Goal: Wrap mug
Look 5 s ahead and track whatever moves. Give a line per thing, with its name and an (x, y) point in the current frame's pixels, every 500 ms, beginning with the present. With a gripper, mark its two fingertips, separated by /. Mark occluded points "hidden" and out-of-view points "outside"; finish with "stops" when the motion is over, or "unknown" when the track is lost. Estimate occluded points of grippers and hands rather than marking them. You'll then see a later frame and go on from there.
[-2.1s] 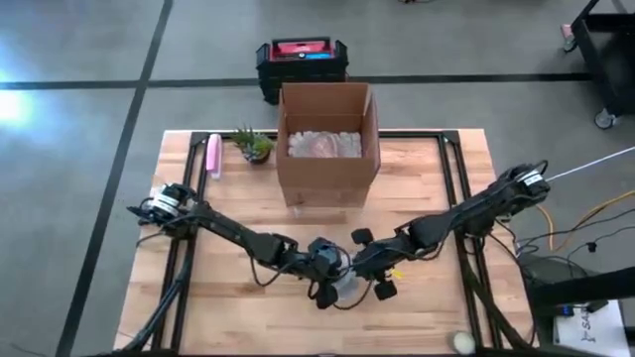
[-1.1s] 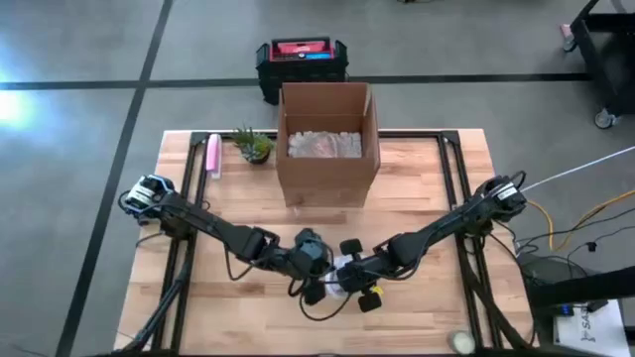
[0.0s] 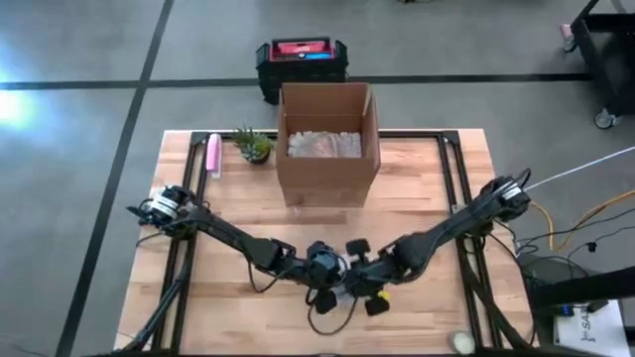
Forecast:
right gripper: (346, 292)/(339, 277) (340, 292)/(335, 280) (349, 284)/(346, 277) (373, 274)/(369, 265) (377, 276)/(374, 265) (353, 281)/(352, 277) (347, 286)/(345, 282) (340, 291)/(339, 287) (337, 295)/(335, 291) (342, 297)/(338, 288) (348, 296)/(340, 282)

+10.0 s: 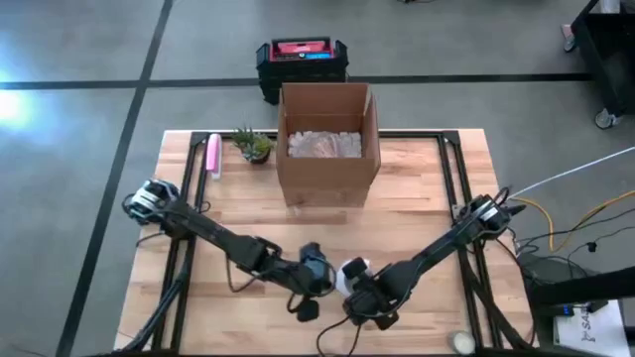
bubble-wrapped mug: (354, 279) (342, 244) (336, 152) (330, 120) (325, 146) hidden hidden hidden hidden hidden hidden
left gripper: (328, 292)/(335, 274) (301, 265)/(303, 259) (301, 259)/(302, 256) (301, 257)/(302, 254) (299, 253)/(300, 250) (293, 244)/(294, 241) (287, 235)/(287, 232) (283, 228)/(283, 225) (283, 226)/(283, 224) (284, 222)/(284, 220) (275, 213)/(275, 211)
right gripper: (354, 295)/(345, 285) (350, 267)/(345, 256) (343, 169)/(341, 158) (331, 126)/(329, 115) (330, 155)/(328, 143) (350, 172)/(348, 158) (370, 189)/(367, 173) (382, 208)/(381, 197) (386, 209)/(386, 206) (392, 208)/(392, 206) (395, 210)/(395, 208)

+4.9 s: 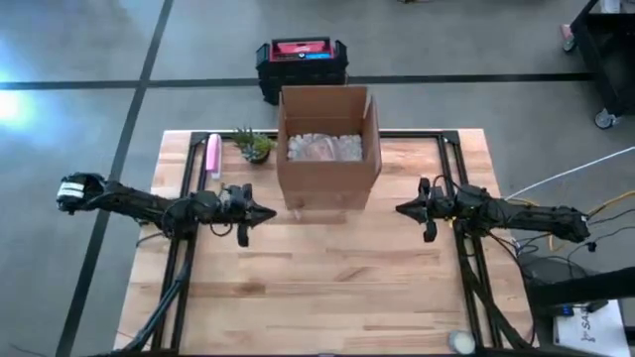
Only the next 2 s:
left gripper: (277, 214)/(277, 212) (269, 210)/(269, 208) (253, 205)/(253, 203) stops

